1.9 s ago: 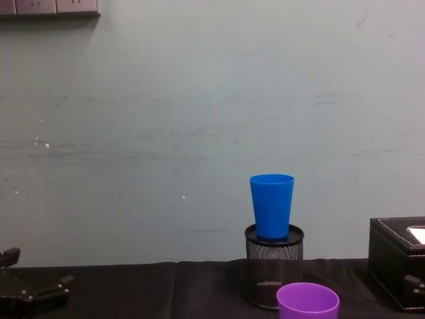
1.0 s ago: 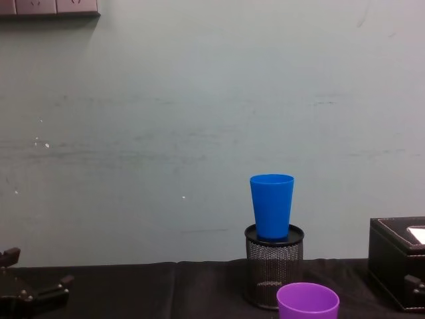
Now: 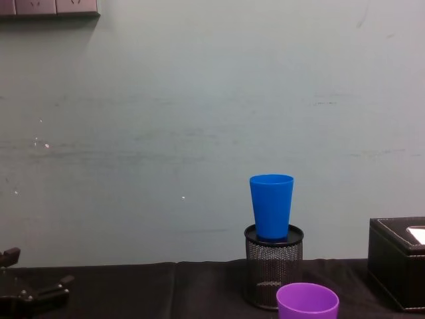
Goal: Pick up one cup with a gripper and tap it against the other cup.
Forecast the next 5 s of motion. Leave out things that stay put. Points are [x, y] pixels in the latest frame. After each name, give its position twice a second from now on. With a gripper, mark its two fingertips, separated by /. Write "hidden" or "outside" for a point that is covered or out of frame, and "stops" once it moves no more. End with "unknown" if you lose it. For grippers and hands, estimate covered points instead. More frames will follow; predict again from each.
purple plastic cup: [307, 318] [307, 318] [307, 318] [305, 318] [306, 302] [307, 261] [302, 242] stops
right gripper: outside [316, 318]/[364, 308] [288, 318]/[335, 306] [279, 318]/[317, 308] [280, 307]/[318, 288] [282, 255]/[319, 243] [277, 235]/[314, 225] stops

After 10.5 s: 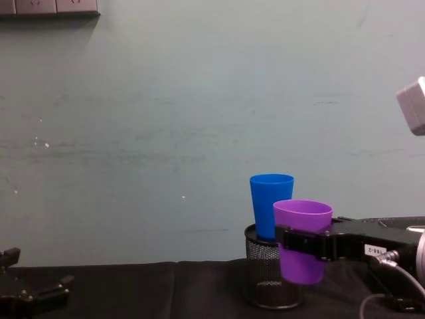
purple plastic cup: [303, 241] [303, 241] [300, 241] [295, 235] [291, 226] [290, 220] stops
right gripper: [278, 233]/[315, 224] [278, 233]/[315, 224] [276, 233]/[312, 224] [271, 227]/[304, 219] [268, 218]/[297, 212] [267, 212]/[296, 207] stops

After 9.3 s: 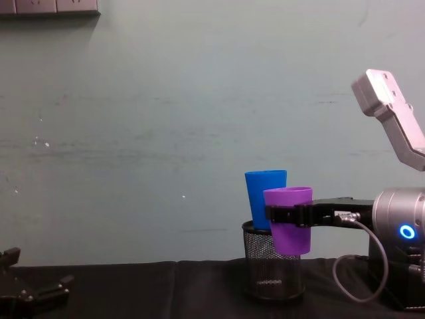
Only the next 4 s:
purple plastic cup: [290, 220] [290, 220] [290, 220] [290, 220] [290, 220] [292, 245] [292, 291] [290, 314] [290, 318]
right gripper: [267, 213]/[296, 207] [267, 213]/[296, 207] [267, 213]/[296, 207] [267, 213]/[296, 207] [267, 213]/[296, 207] [268, 238]/[301, 230] [265, 290]/[303, 276] [284, 290]/[328, 274] [319, 249]/[372, 235]

